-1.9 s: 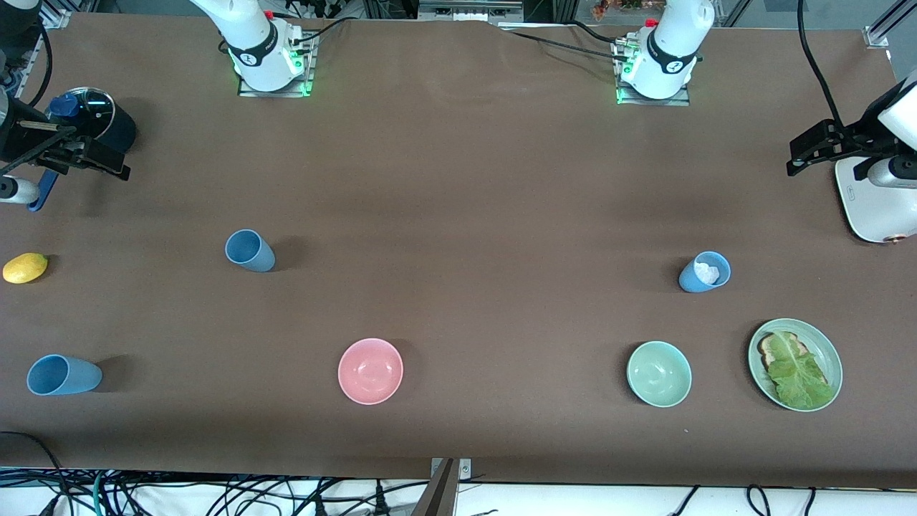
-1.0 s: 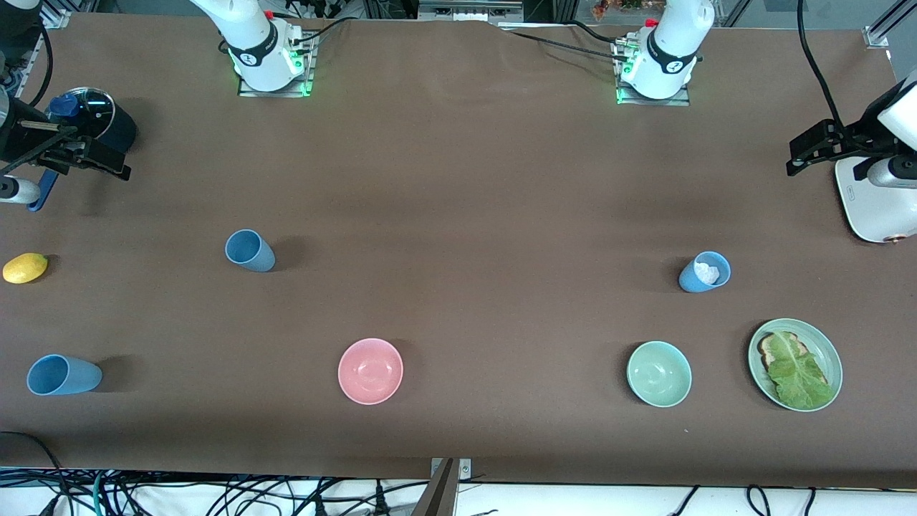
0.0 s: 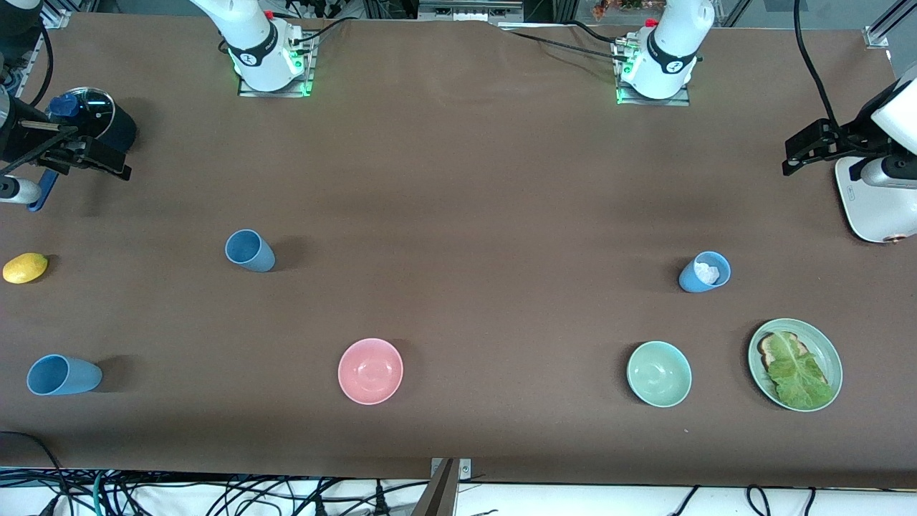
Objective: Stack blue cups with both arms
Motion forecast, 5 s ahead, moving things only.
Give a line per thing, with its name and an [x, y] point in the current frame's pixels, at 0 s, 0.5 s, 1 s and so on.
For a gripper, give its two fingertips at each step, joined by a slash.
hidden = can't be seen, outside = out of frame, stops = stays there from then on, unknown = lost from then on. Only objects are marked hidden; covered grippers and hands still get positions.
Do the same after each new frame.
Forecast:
robot's left gripper: [786, 169]/[848, 174] [777, 189]/[837, 194] [756, 237]/[811, 242] [736, 278]/[786, 282] [732, 289]/[778, 291] [723, 281]/[767, 285] [724, 273]/[767, 276] [712, 266]/[752, 268] [702, 263]/[740, 264] [699, 266]/[735, 266] [708, 269]/[721, 268]
robot's right gripper: [71, 170]/[126, 175] [71, 170]/[126, 175] [73, 170]/[129, 175] [73, 170]/[129, 175] [73, 170]/[129, 175] [80, 174]/[135, 180] [142, 220]/[192, 222] [188, 257]/[231, 257] [195, 258]/[236, 256] [196, 258]/[236, 256] [205, 257]/[239, 255]

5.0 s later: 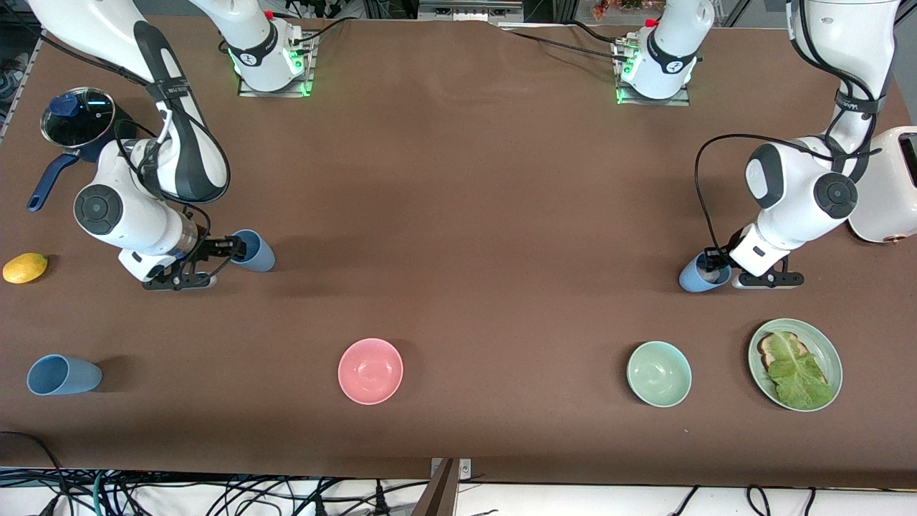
empty blue cup: [249, 251] [251, 253] [250, 256] [237, 250] [243, 237] [257, 227] [274, 224] [298, 220] [326, 218] [352, 221] [382, 225]
blue cup with white paper inside: [704, 272] [701, 268] [695, 277] [666, 277] [599, 267] [536, 243] [482, 235] [460, 241] [460, 248] stops
robot's left gripper: [708, 269]/[721, 268] [712, 270]/[714, 270] [705, 280]/[707, 280] [679, 279]/[681, 279] [612, 266]/[614, 265] [547, 239]/[549, 239] [485, 222]/[487, 221] [470, 235]/[472, 234] [469, 244]/[473, 242] [459, 255]/[484, 241] [480, 259]/[512, 238]
robot's right gripper: [205, 257]/[239, 255] [226, 257]/[231, 257] [229, 258]/[230, 258] [211, 252]/[214, 252] [219, 236]/[222, 237] [232, 226]/[235, 226] [248, 222]/[251, 222] [273, 216]/[275, 216] [301, 210]/[304, 210] [333, 214]/[335, 215] [359, 218]/[362, 218]

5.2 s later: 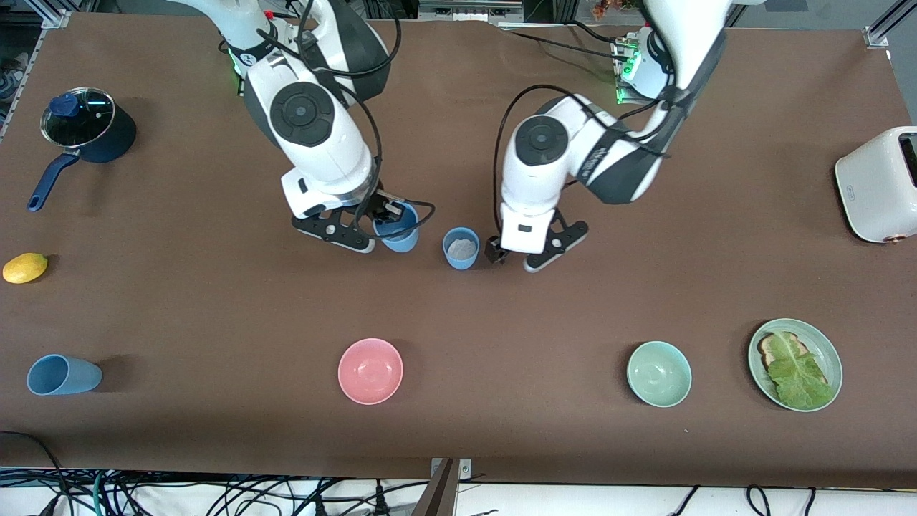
empty blue cup: [397, 226] [439, 229] [453, 231] [460, 233] [460, 236] stops
robot's left gripper: [499, 258]/[532, 235] [592, 253]/[635, 236] [692, 251]/[744, 248] [757, 251]/[811, 261] [774, 239]/[822, 272] [793, 233]/[826, 280] [784, 239]/[828, 276] [764, 258]/[818, 258] [758, 257]/[813, 252] [751, 236]/[805, 228] [739, 219]/[793, 212]
robot's right gripper: [375, 220]/[377, 221] [421, 224]/[423, 225] [437, 217]/[439, 218] [440, 223]/[442, 223] [438, 226]/[440, 227] [438, 228]/[440, 229] [439, 228]/[443, 229] [425, 222]/[458, 234] [384, 230]/[429, 240] [317, 233]/[366, 237] [203, 232]/[254, 237]

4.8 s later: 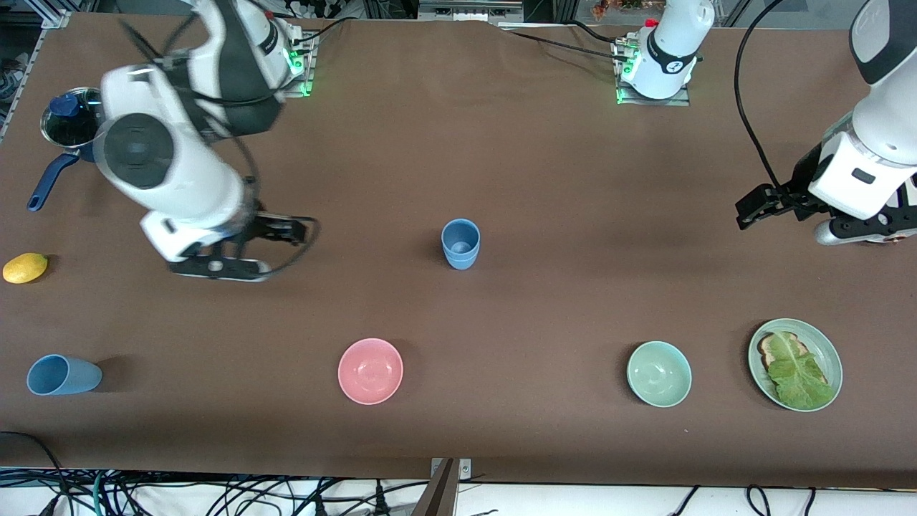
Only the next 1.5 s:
robot's left gripper: [741, 223]/[794, 215] [748, 218]/[804, 216] [760, 215]/[819, 217] [772, 215]/[834, 217]
robot's right gripper: [239, 236]/[290, 241] [135, 206]/[188, 207] [88, 162]/[143, 167] [92, 164]/[147, 169]

